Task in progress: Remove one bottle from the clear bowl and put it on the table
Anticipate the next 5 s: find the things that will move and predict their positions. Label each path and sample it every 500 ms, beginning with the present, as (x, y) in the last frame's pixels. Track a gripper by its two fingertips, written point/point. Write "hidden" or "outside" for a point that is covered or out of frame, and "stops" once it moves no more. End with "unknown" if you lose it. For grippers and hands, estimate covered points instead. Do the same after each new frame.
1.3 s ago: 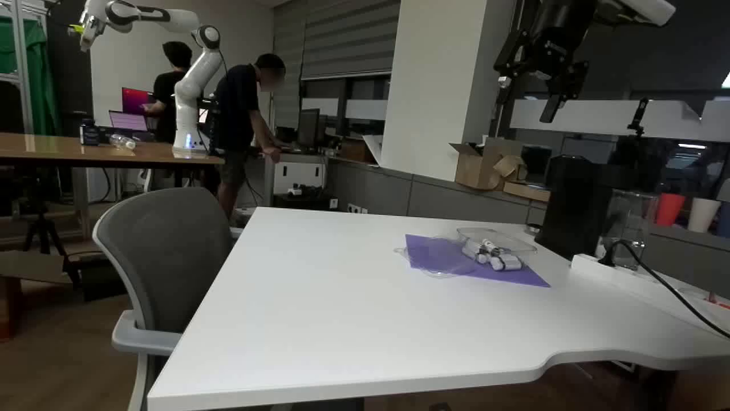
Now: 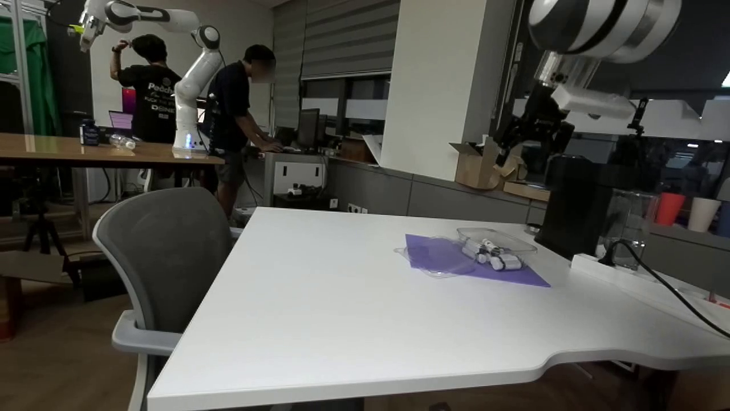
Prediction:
gripper: (535, 167)/(501, 164) (530, 211)/(499, 213) (528, 221)/(498, 223) (525, 222)/(495, 225) (516, 235)/(492, 237) (493, 219)/(477, 220) (502, 232)/(472, 233) (509, 245)/(478, 246) (516, 249)/(484, 250) (507, 249)/(489, 250) (500, 248)/(491, 248)

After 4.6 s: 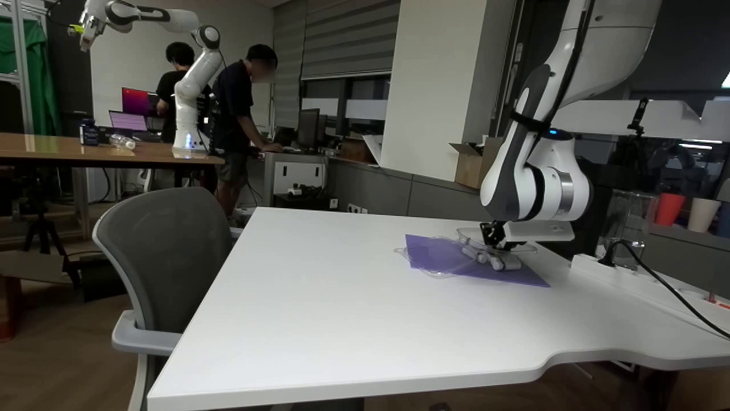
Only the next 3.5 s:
small white bottle: (494, 247) (489, 241) (471, 207) (452, 218) (437, 228) (420, 241) (407, 261) (404, 274)
gripper: (506, 250)/(491, 250) (497, 243)/(488, 243) (478, 208)/(470, 209) (460, 220)/(452, 221) (446, 228)/(438, 230) (429, 241)/(421, 243) (419, 256)/(408, 259) (427, 249)/(404, 256)

